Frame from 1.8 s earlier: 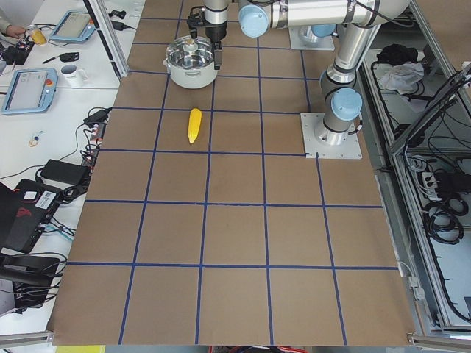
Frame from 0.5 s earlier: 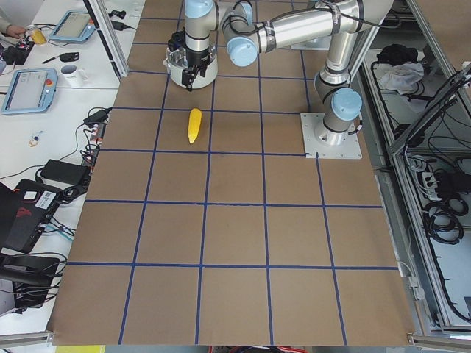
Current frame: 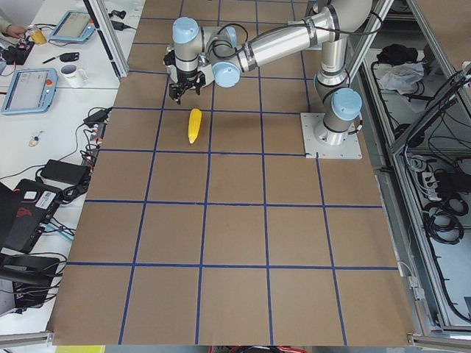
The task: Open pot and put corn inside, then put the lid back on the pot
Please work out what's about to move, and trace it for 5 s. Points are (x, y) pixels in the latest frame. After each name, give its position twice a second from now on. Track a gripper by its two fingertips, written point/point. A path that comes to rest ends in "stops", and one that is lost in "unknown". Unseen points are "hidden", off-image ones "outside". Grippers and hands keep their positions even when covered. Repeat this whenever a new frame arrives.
yellow corn cob: (194, 126) (194, 126) (194, 126) (194, 126) (194, 126) (192, 125) (190, 125) (189, 115) (188, 86) (188, 57) (189, 49)
glass pot lid: (191, 51) (191, 51) (191, 51) (191, 51) (191, 50) (198, 33) (206, 15) (210, 4) hidden hidden hidden
robot's left gripper: (180, 104)/(197, 95) (180, 113)/(200, 107) (183, 119)/(202, 115) (183, 123)/(202, 121) (183, 127)/(202, 124) (186, 128)/(203, 126) (190, 132)/(198, 130) (183, 122)/(192, 120) (180, 88)/(188, 88) (181, 53)/(188, 54) (185, 47)/(191, 47)
robot's right gripper: (209, 0)/outside (190, 23)/(192, 12) (185, 43)/(188, 32) (186, 50)/(188, 40) (187, 51)/(189, 44) (186, 46)/(187, 41) (190, 21)/(191, 16) outside outside stops

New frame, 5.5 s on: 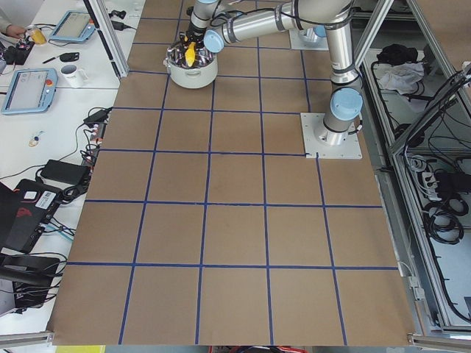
glass pot lid: hidden hidden hidden hidden hidden (197, 38) (193, 47) (192, 50) stops
robot's left gripper: (186, 54)/(192, 55) (185, 57)/(195, 58) (179, 45)/(196, 46) (178, 36)/(195, 34) (175, 48)/(188, 38) (184, 61)/(190, 46) (201, 65)/(204, 51) (211, 68)/(213, 53) stops
robot's right gripper: outside outside outside outside (202, 6)/(204, 1) (192, 39)/(194, 34) (190, 47)/(192, 41) stops

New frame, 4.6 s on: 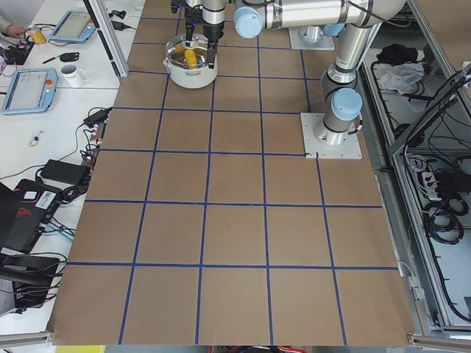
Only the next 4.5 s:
robot's right gripper: (187, 47)/(188, 42) (187, 49)/(188, 43) (187, 49)/(189, 44) (188, 50)/(189, 44) (188, 50)/(189, 44) (186, 40)/(188, 30) (204, 5)/outside outside stops

